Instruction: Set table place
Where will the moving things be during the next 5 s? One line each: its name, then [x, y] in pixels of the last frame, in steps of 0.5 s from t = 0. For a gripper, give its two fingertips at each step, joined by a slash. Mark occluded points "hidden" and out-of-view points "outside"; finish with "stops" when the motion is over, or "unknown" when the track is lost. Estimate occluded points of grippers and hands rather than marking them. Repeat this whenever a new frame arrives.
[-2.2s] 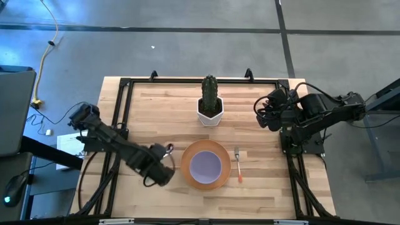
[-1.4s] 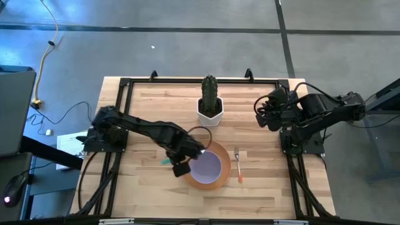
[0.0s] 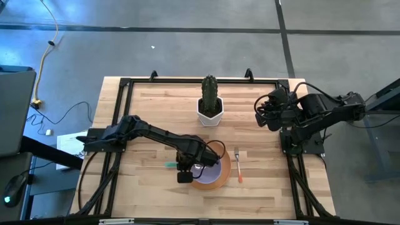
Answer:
metal spoon with teal handle: [184, 166] [190, 164] [192, 166] [192, 165] [194, 165] [198, 166] stops
robot's left gripper: [181, 165]/[181, 166] [186, 164]/[186, 165] [188, 165]/[188, 166] [188, 163]/[188, 165] [189, 163]/[189, 165] [189, 161]/[189, 167] [198, 152]/[198, 158] [192, 133]/[192, 133] [181, 135]/[181, 135] [177, 134]/[177, 134] [172, 137]/[172, 137]
robot's right gripper: [262, 105]/[264, 103] [262, 105]/[264, 103] [262, 105]/[264, 103] [262, 105]/[264, 103] [262, 105]/[264, 103] [262, 105]/[264, 103] [262, 104]/[264, 103] [274, 106]/[274, 106] [270, 122]/[270, 122] [262, 119]/[262, 119] [266, 115]/[266, 115]

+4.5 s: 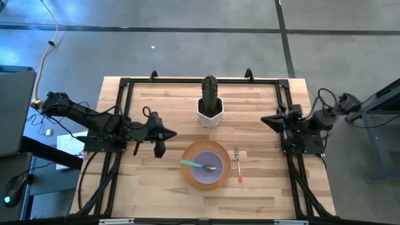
robot's left gripper: [177, 134]/[177, 134] [172, 137]/[172, 137] [158, 134]/[158, 134] [155, 127]/[155, 127] stops
robot's right gripper: [262, 119]/[262, 119] [266, 115]/[266, 115] [263, 115]/[263, 115] [263, 116]/[263, 116] [260, 122]/[260, 122] [260, 123]/[260, 123] [254, 126]/[254, 126] stops

